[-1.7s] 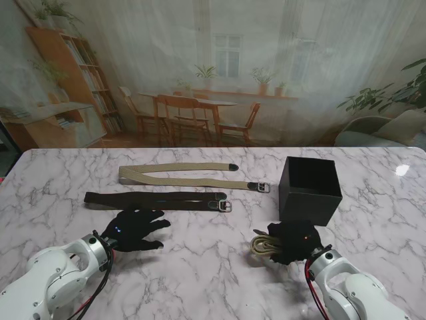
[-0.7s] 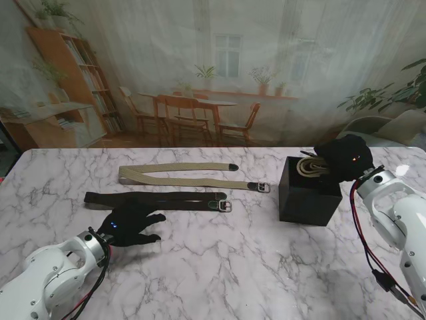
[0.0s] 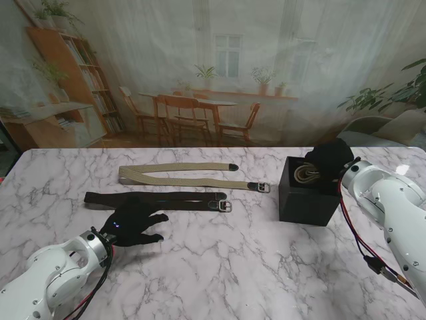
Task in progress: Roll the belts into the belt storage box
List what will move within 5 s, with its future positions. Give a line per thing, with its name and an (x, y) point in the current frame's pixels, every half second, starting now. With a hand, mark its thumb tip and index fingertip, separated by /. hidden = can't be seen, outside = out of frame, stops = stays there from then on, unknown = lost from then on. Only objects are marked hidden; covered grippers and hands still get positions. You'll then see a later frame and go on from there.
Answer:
rolled beige belt: (310, 173) (307, 178) (305, 182) (305, 186) (305, 191) stops
left hand: (162, 239)/(167, 219) (163, 240)/(167, 219) (163, 240)/(168, 219) (163, 239)/(168, 218) (162, 234)/(167, 213) (153, 215)/(152, 184) (116, 227)/(114, 182) (96, 229)/(94, 185) (96, 217)/(105, 194) (91, 209)/(97, 199) (106, 214)/(111, 205)
right hand: (317, 183)/(306, 159) (317, 185)/(303, 162) (317, 187)/(299, 165) (317, 185)/(299, 162) (317, 175)/(306, 149) (302, 180)/(295, 152) (302, 203)/(295, 175) (303, 209)/(297, 181) (303, 209)/(298, 181) (304, 212)/(300, 185) (280, 224)/(275, 195)

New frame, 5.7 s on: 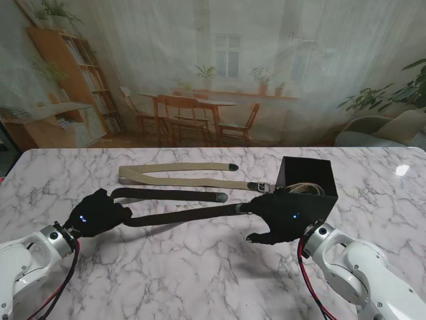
dark brown belt: (174, 207) (184, 208) (194, 210) (200, 213) (204, 216) (208, 221) (215, 227) (215, 228) (209, 229) (195, 241) (191, 245)
left hand: (126, 221)/(130, 213) (138, 226)/(142, 217) (153, 227)/(157, 220) (158, 227)/(163, 220) (157, 228)/(162, 221) (148, 228)/(153, 222) (143, 239)/(151, 227) (150, 249)/(159, 233) (145, 245)/(152, 236) (116, 247)/(120, 237) (108, 248)/(111, 237)
right hand: (248, 239)/(240, 209) (223, 242)/(217, 211) (203, 243)/(199, 208) (194, 249)/(190, 219) (196, 252)/(192, 230) (221, 249)/(214, 233) (243, 250)/(236, 237) (245, 254)/(238, 240) (247, 255)/(240, 241) (249, 260)/(242, 245) (255, 268)/(247, 252)

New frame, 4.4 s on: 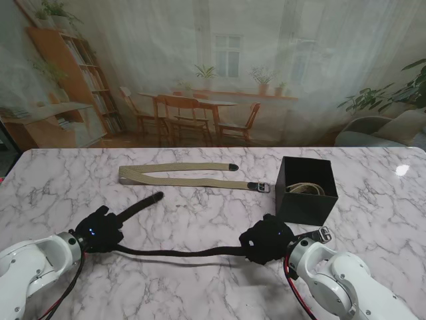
dark brown belt: (196, 239) (191, 245) (190, 246) (189, 245) (188, 241) (189, 240) (189, 240) (190, 241) (191, 243) stops
left hand: (118, 247)/(122, 237) (109, 248)/(112, 237) (106, 247)/(109, 236) (102, 246)/(106, 235) (97, 244)/(101, 233) (98, 243)/(101, 231) (99, 244)/(102, 232) (99, 244)/(102, 231) (101, 243)/(104, 230) (107, 242)/(111, 228) (113, 242)/(117, 226)
right hand: (248, 258)/(242, 243) (254, 269)/(246, 253) (265, 264)/(256, 248) (274, 259)/(264, 242) (273, 255)/(264, 236) (275, 256)/(268, 237) (277, 256)/(269, 238) (279, 253)/(269, 235) (280, 249)/(269, 231) (280, 251)/(271, 234) (283, 252)/(277, 233)

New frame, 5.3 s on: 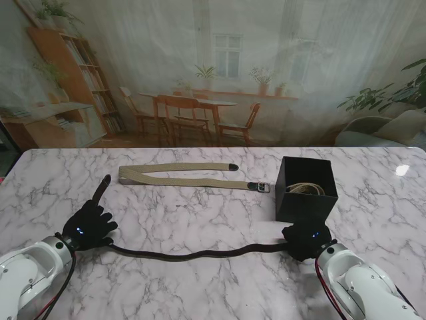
right hand: (289, 252)/(284, 233) (302, 253)/(297, 235) (295, 251)/(288, 234) (294, 249)/(281, 232) (293, 250)/(286, 230) (307, 256)/(290, 234) (322, 261)/(294, 239) (327, 261)/(297, 243) (322, 260)/(300, 243) (316, 262)/(301, 251) (301, 263)/(292, 250)

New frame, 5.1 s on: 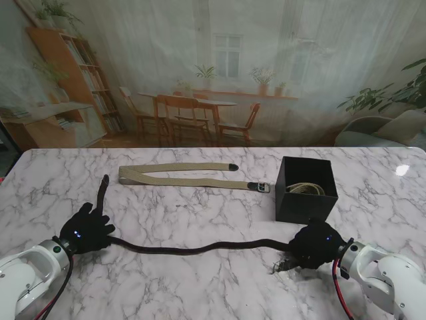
dark brown belt: (198, 241) (200, 238) (200, 236) (200, 235) (201, 233) (201, 232) (201, 232) (201, 231) (202, 231) stops
right hand: (298, 263)/(291, 249) (288, 255)/(278, 239) (287, 247)/(278, 232) (285, 246)/(276, 235) (280, 243)/(274, 231) (278, 243)/(270, 234) (277, 242)/(271, 234) (275, 239)/(269, 229) (280, 241)/(269, 230) (283, 248)/(277, 236) (286, 252)/(279, 240)

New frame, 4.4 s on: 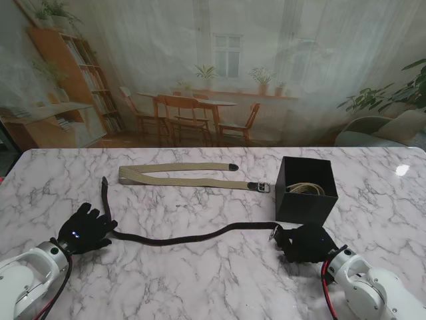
right hand: (283, 247)/(276, 235) (286, 252)/(278, 240) (288, 256)/(280, 244) (290, 259)/(281, 244) (289, 261)/(280, 229) (286, 261)/(278, 229) (289, 270)/(274, 235) (285, 254)/(275, 232) (285, 249)/(276, 234) (288, 258)/(276, 241) (287, 258)/(274, 241)

